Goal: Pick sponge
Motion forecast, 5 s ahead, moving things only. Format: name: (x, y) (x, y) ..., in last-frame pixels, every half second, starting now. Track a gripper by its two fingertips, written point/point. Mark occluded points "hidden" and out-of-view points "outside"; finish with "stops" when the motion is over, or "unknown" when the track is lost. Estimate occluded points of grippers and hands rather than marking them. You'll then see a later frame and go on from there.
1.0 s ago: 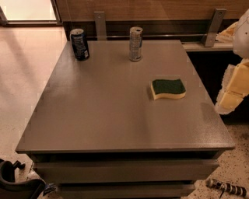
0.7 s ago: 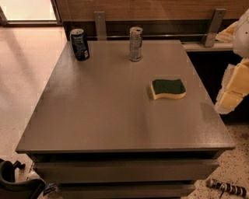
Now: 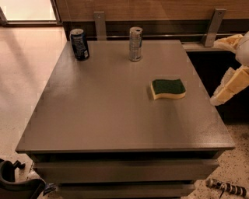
green and yellow sponge: (168, 89) (168, 89) (168, 89) (168, 89) (168, 89) (168, 89) (168, 89) (166, 90) (164, 91) (164, 91) (163, 88)
robot gripper: (215, 43)/(212, 102) (200, 55)/(197, 102) (193, 62)/(190, 101) (189, 64)/(185, 103) (182, 66)/(176, 105) (175, 69)/(168, 107) (170, 73)/(163, 107) (166, 76)/(162, 105) (163, 79)/(160, 101) (162, 79)/(159, 100) (162, 77)/(158, 97)

